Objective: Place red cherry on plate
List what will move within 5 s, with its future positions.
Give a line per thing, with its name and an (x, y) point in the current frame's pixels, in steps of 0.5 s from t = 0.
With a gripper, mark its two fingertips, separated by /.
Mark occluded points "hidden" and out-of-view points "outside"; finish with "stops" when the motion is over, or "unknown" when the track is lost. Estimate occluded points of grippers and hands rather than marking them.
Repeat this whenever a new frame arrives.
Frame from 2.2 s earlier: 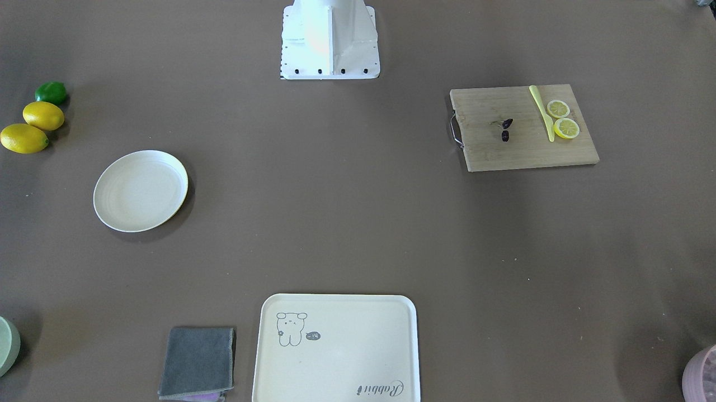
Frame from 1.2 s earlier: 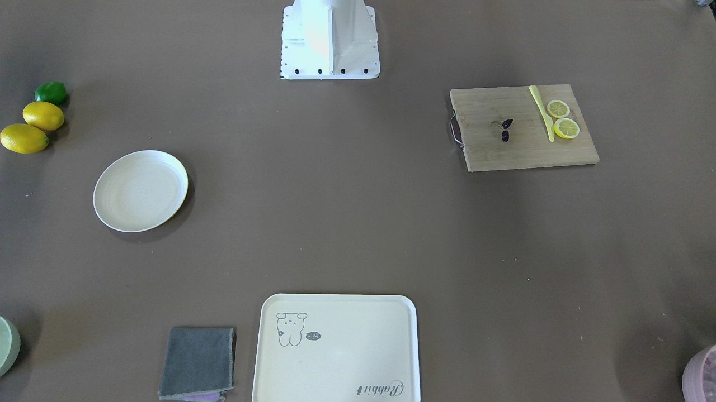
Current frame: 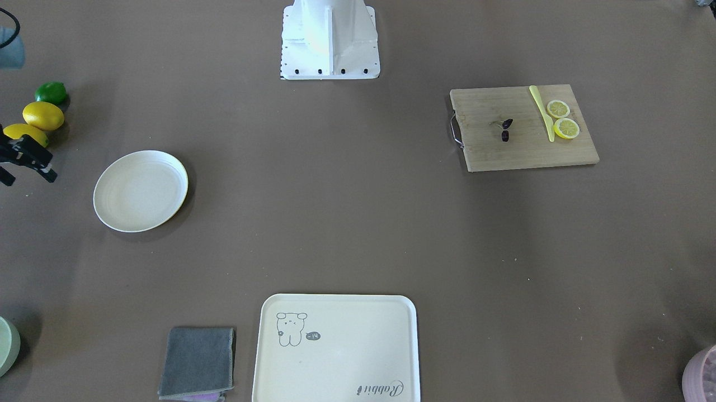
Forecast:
round white plate: (141, 191) (141, 191) (142, 191) (155, 187) (208, 183) (276, 180) (344, 176) (354, 180) stops
robot's left gripper: outside outside outside outside outside outside outside outside outside (689, 141)/(648, 123) (592, 135)/(556, 118)
robot's right gripper: (54, 180)/(15, 183) (108, 182)/(78, 183) (107, 184)/(97, 184) (109, 184)/(107, 184) (167, 190)/(165, 190) (258, 180)/(256, 180) (303, 169)/(301, 169) (321, 169)/(311, 168) (315, 168)/(276, 166) (223, 178)/(178, 178) (107, 189)/(53, 194)

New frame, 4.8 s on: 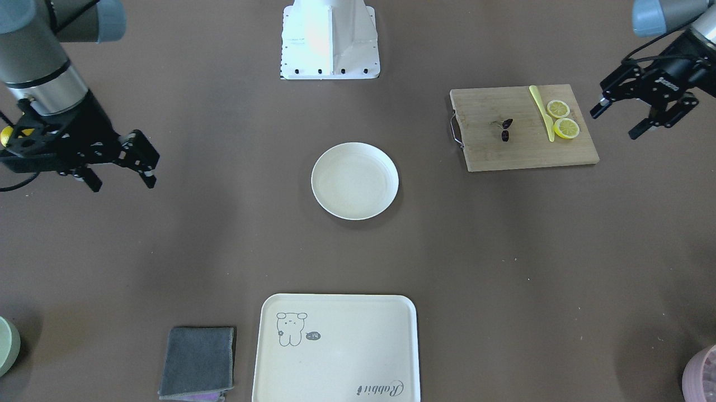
pair of dark red cherries: (506, 130) (506, 130) (506, 130) (506, 130) (506, 130) (496, 132) (468, 138) (440, 144) (405, 158) (368, 173) (357, 178)
robot's left gripper: (630, 137)/(593, 117) (563, 135)/(527, 121) (534, 129)/(505, 117) (519, 125)/(500, 117) (517, 125)/(502, 118) (512, 121)/(511, 120) (503, 118)/(501, 117) (453, 128)/(451, 127) (388, 152)/(386, 151) (368, 162)/(353, 158) (399, 167)/(365, 161)
robot's right gripper: (153, 185)/(103, 188) (47, 186)/outside (16, 184)/outside (14, 184)/outside (13, 184)/outside (13, 183)/outside (7, 183)/outside outside outside outside outside

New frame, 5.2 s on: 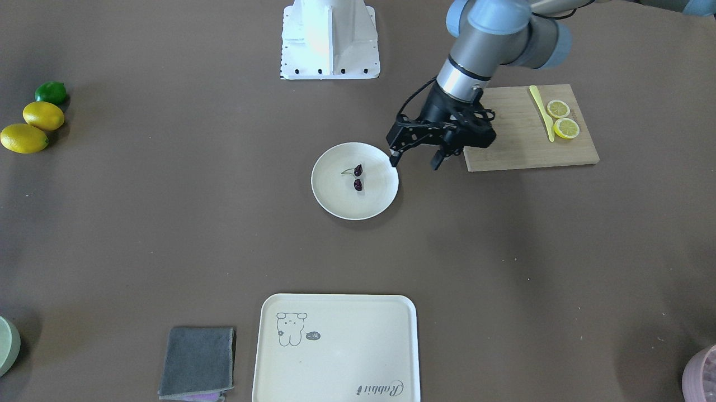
robot's left gripper: (432, 168)/(394, 164) (617, 164)/(572, 160) outside outside outside outside stops

